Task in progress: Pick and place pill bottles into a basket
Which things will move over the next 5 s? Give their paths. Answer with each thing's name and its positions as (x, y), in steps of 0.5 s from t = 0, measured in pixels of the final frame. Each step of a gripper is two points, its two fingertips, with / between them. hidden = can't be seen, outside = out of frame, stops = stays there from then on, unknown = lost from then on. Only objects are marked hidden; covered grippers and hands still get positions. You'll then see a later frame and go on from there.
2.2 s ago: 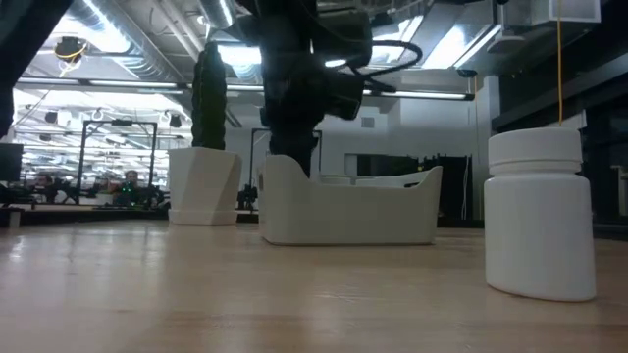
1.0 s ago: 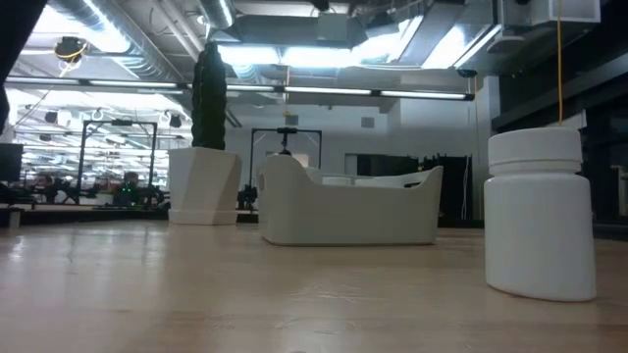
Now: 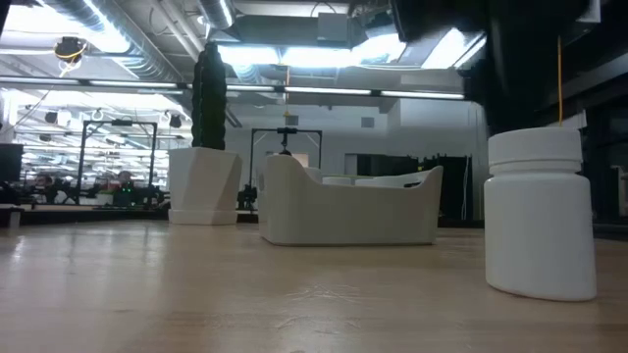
white pill bottle: (539, 215) (539, 215) (539, 215) (492, 176) (434, 127) (376, 78) (360, 90) (354, 118) (349, 150) (351, 189) (353, 206)
robot's right gripper: (521, 80)/(503, 156) (556, 90)/(539, 170) (529, 194)/(525, 229) (541, 207)/(535, 226) (440, 29)/(433, 54) (373, 69)/(369, 80) (348, 89)/(346, 99) (374, 131)/(368, 140) (343, 146)/(342, 153) (343, 187)/(341, 191) (354, 211)/(354, 212)

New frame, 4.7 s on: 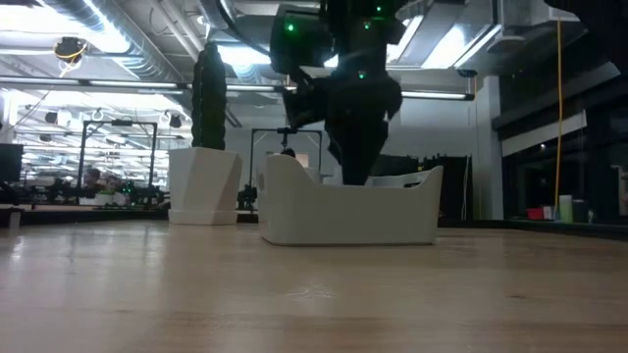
robot's left gripper: outside outside outside (213, 64)/(198, 21) (168, 117)/(171, 88) (173, 111)/(165, 88) (163, 78)/(125, 52) (167, 85)/(134, 61) stops
robot's right gripper: (349, 202)/(347, 204) (349, 196)/(351, 202) (317, 72)/(322, 90) (352, 9)/(356, 32) outside/(365, 21) outside/(367, 21) outside/(366, 20) outside/(352, 11) outside/(367, 4) outside/(487, 28) (521, 40)/(486, 80)

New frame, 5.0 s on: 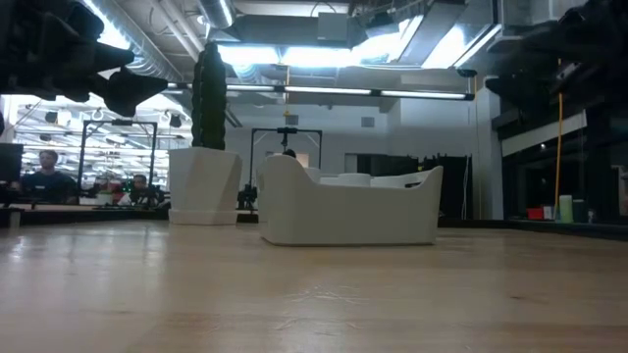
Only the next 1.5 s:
robot's right gripper: (521, 40)/(486, 80) (533, 46)/(493, 79) (527, 54)/(489, 74) (529, 47)/(491, 69)

